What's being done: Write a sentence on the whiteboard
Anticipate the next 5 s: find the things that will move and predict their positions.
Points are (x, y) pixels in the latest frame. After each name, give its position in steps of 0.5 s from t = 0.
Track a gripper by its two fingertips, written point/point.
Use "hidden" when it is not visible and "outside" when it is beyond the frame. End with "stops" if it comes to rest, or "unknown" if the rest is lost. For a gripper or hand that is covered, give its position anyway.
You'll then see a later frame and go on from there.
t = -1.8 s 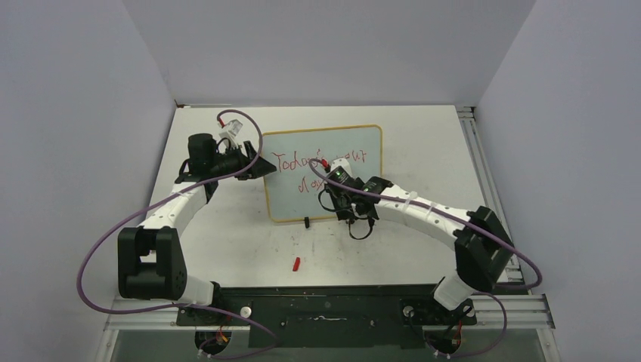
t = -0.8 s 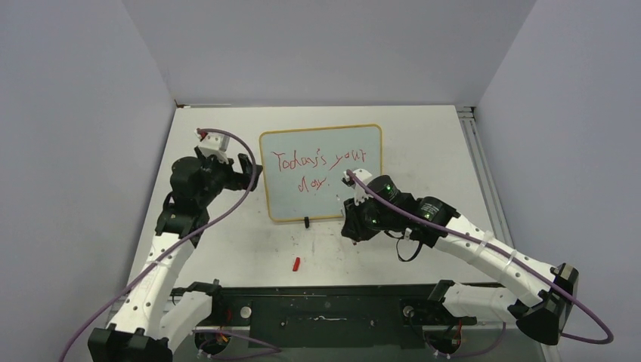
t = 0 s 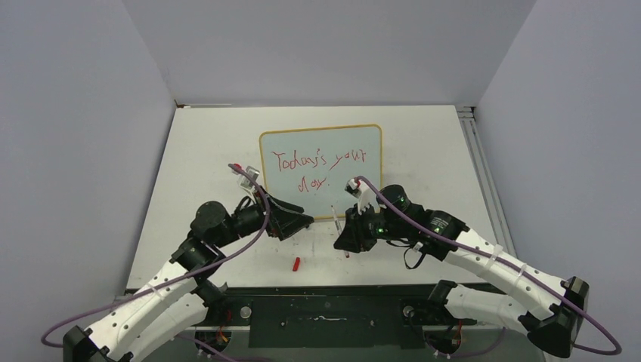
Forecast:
white marker pen: (340, 231) (332, 229) (330, 228) (328, 229) (323, 216) (317, 203) (316, 201) (315, 200) (314, 200) (315, 201) (325, 194)
robot's left gripper: (303, 208)/(313, 217) (322, 212)/(328, 213) (326, 214)/(331, 214) (327, 212)/(328, 212) (317, 195)/(318, 194) (303, 185)/(303, 183) (299, 184)/(299, 182) (298, 183)/(298, 182) (298, 183)/(298, 182) (298, 183)/(298, 182) (301, 194)/(303, 183)
robot's right gripper: (335, 245)/(338, 243) (327, 242)/(329, 239) (325, 241)/(327, 239) (324, 241)/(327, 239) (319, 231)/(338, 215) (312, 213)/(326, 201) (300, 209)/(314, 201) (296, 199)/(306, 194) (297, 201)/(305, 197) (304, 196)/(307, 195) (311, 197)/(314, 196)

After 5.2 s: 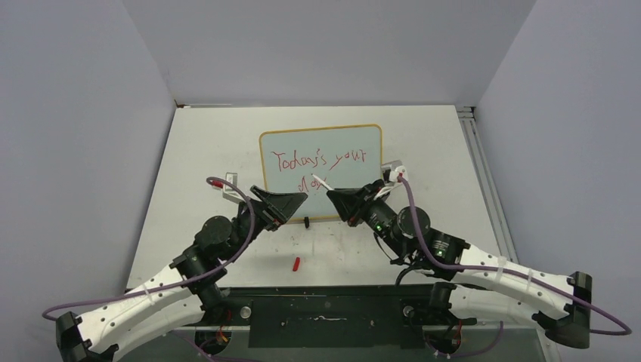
white marker pen: (330, 189) (358, 201) (362, 203) (367, 204) (370, 206) (369, 208) (366, 205) (357, 209) (351, 226) (353, 238) (352, 243)
red marker cap: (296, 264) hidden hidden hidden hidden hidden (296, 227) (303, 229) (315, 246) (318, 251) (318, 253)
robot's left gripper: (295, 200)/(306, 193) (286, 256)/(305, 259) (282, 273)/(301, 280) (288, 267)/(301, 272) (293, 266)/(299, 268) (293, 261)/(295, 262) (283, 220)/(285, 221) (300, 232)/(301, 235) (311, 251)/(312, 253) (313, 254)/(314, 257) (314, 256)/(315, 259)
robot's right gripper: (330, 190)/(333, 189) (356, 201)/(360, 199) (360, 204)/(364, 202) (365, 205)/(369, 204) (367, 207)/(371, 205) (366, 210)/(371, 208) (365, 199)/(369, 197) (353, 209)/(355, 208) (349, 229)/(350, 228) (347, 239)/(348, 237) (346, 245)/(347, 243)

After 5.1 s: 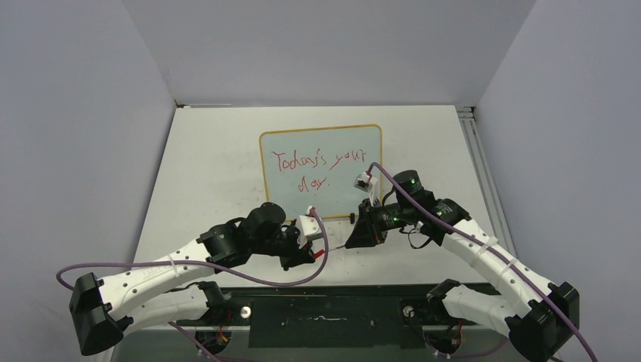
white marker pen: (352, 244) (350, 244) (350, 245) (346, 252) (345, 258) (345, 260) (341, 260) (335, 262) (329, 267) (327, 265) (338, 251)
red marker cap: (319, 254) (319, 255) (319, 256) (318, 263) (317, 270) (317, 271) (317, 270) (312, 272) (306, 276) (304, 274) (316, 256)
robot's left gripper: (314, 256)/(315, 259) (314, 257)/(315, 260) (314, 258)/(315, 261) (314, 262)/(314, 265) (312, 272)/(312, 275) (312, 272)/(313, 275) (313, 269)/(313, 273) (308, 270)/(309, 273) (301, 276)/(301, 279) (298, 280)/(299, 283) (288, 221)/(306, 247)
robot's right gripper: (346, 245)/(347, 243) (346, 244)/(347, 242) (345, 245)/(347, 243) (343, 251)/(344, 249) (342, 259)/(343, 257) (343, 262)/(343, 260) (339, 261)/(339, 259) (330, 263)/(330, 261) (321, 270)/(322, 268) (318, 274)/(318, 272) (331, 243)/(333, 241)

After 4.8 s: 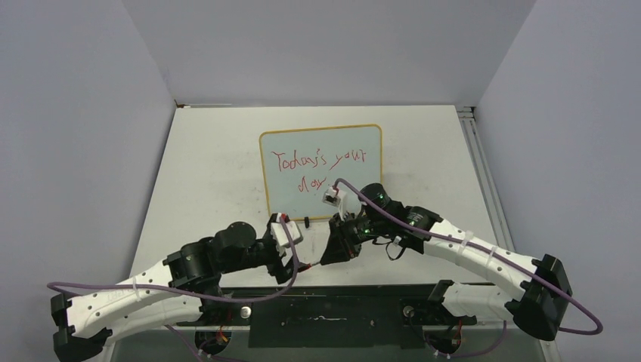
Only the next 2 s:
white marker pen: (327, 260) (363, 232) (370, 244) (367, 245) (366, 246)
red marker cap: (303, 267) (343, 231) (350, 243) (351, 237) (351, 234)
robot's left gripper: (297, 238)/(307, 264) (249, 195)/(278, 205) (216, 189)/(247, 188) (203, 190)/(236, 185) (186, 194)/(220, 184)
robot's right gripper: (322, 260)/(323, 258) (354, 232)/(358, 231) (362, 243)/(365, 243) (362, 237)/(382, 240) (389, 198)/(418, 202)

